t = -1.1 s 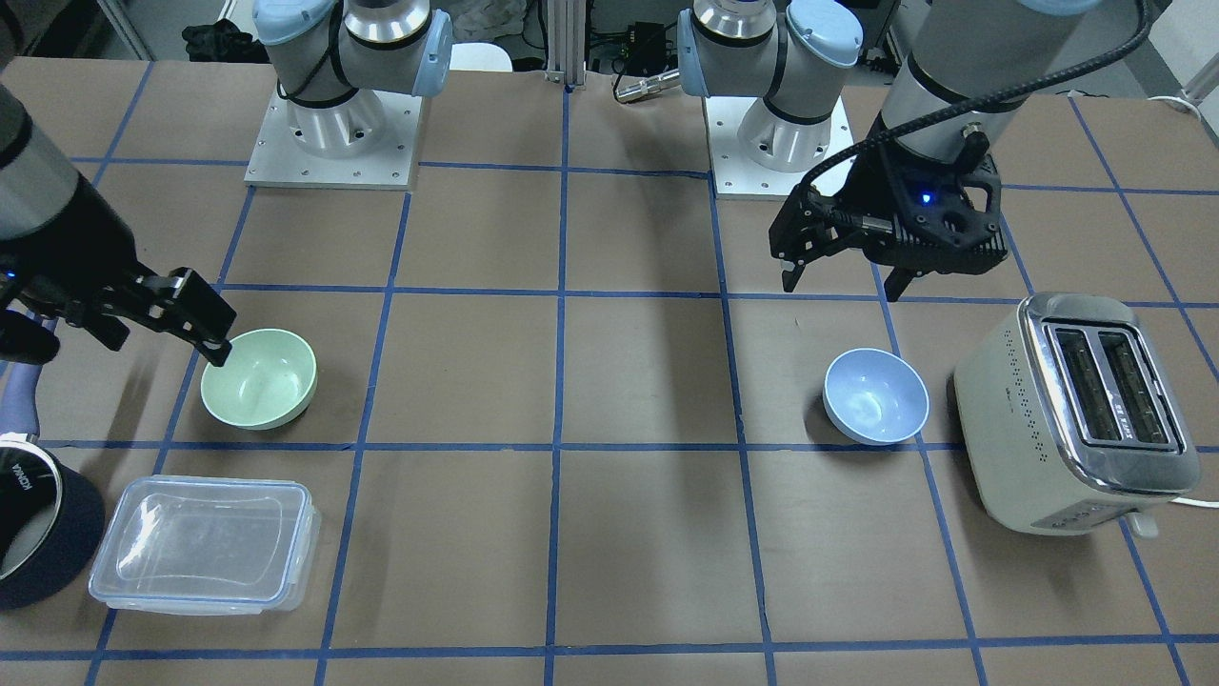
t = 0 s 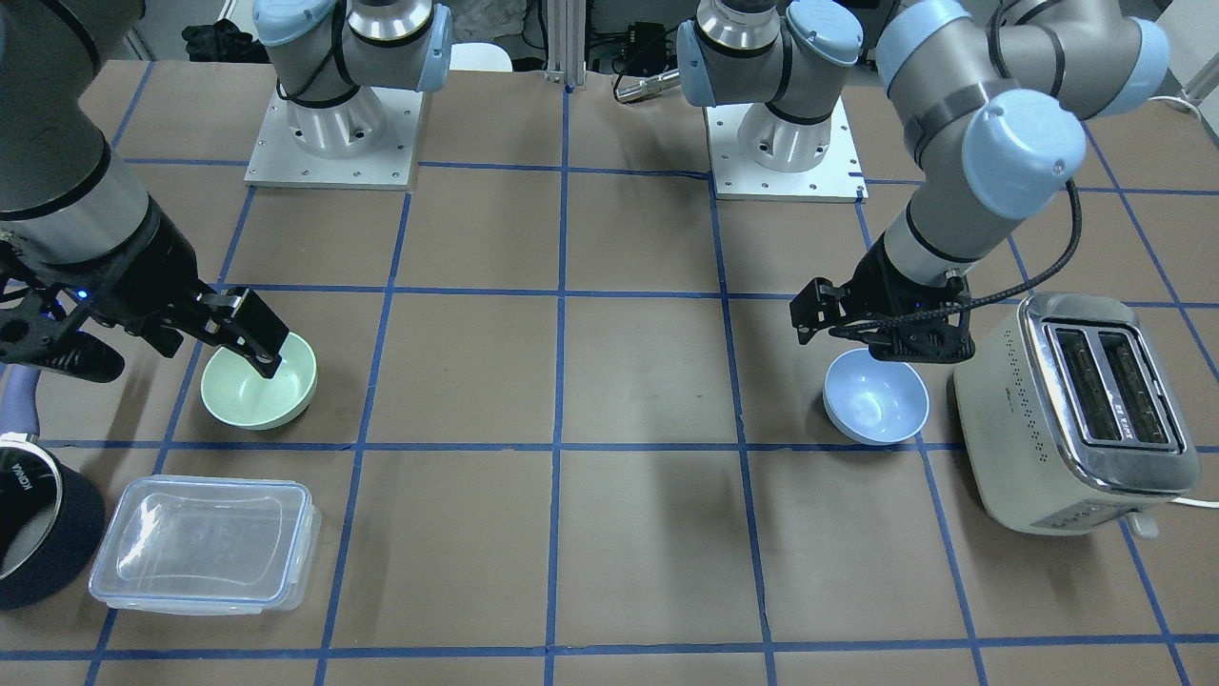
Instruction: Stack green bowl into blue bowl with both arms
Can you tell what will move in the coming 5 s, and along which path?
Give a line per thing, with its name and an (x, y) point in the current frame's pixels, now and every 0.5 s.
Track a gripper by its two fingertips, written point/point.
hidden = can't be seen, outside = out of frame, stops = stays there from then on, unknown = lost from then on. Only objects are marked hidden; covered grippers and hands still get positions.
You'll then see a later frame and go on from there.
green bowl: (259, 377) (259, 377) (259, 377) (259, 377) (259, 377) (259, 377) (260, 384) (261, 390) (299, 403) (371, 422) (502, 423)
blue bowl: (874, 396) (874, 396) (838, 403) (779, 414) (715, 422) (611, 416) (594, 419) (578, 423) stops
robot's left gripper: (875, 340)/(802, 338) (856, 378)/(793, 377) (852, 404)/(816, 405) (798, 420)/(795, 420) (655, 423)/(651, 423) (556, 423)/(553, 423) (533, 434)/(529, 435) (578, 440)/(526, 450) (758, 435)/(675, 437) (842, 344)/(753, 336) (849, 284)/(760, 276)
robot's right gripper: (272, 370)/(182, 351) (273, 370)/(183, 350) (274, 342)/(180, 328) (283, 345)/(191, 335) (231, 378)/(146, 376) (221, 396)/(144, 396) (239, 393)/(174, 394) (229, 396)/(213, 396) (212, 398)/(209, 398) (305, 420)/(301, 419) (463, 425)/(460, 425)

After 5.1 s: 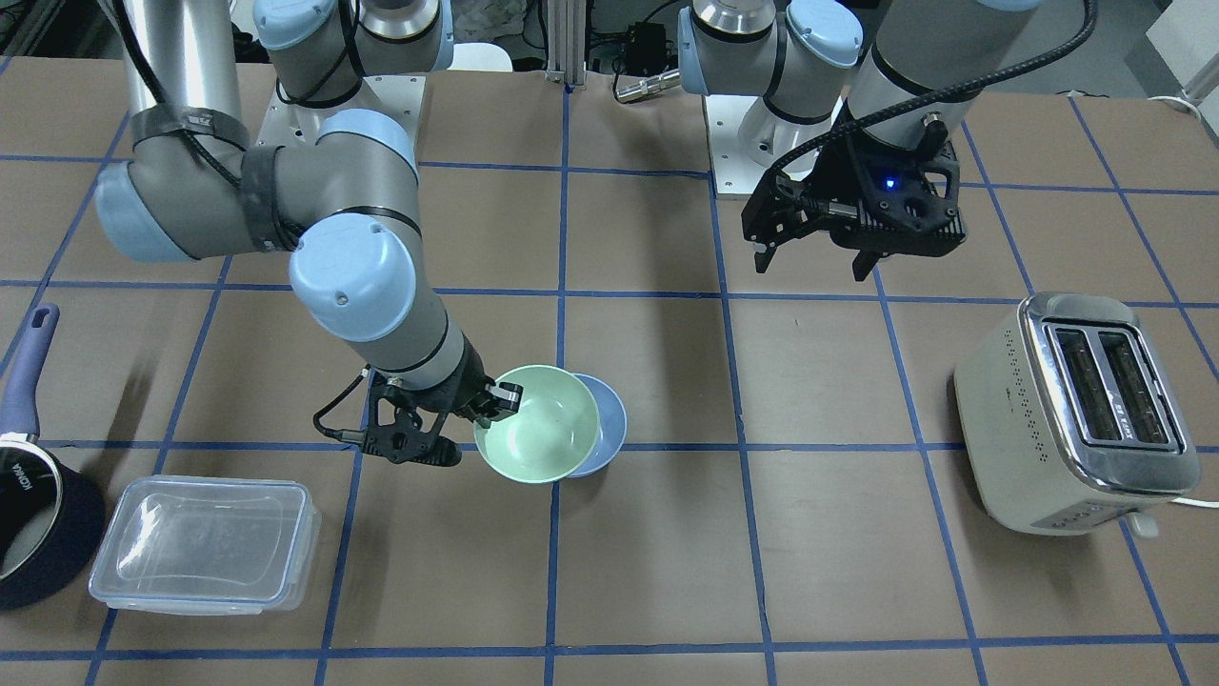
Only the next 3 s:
green bowl: (537, 423) (570, 409) (572, 412) stops
robot's right gripper: (482, 420)/(478, 419) (521, 402)/(517, 401) (533, 414)/(500, 409) (495, 408)/(419, 385) (370, 323)/(281, 291) (338, 276)/(249, 242) (348, 275)/(262, 252)

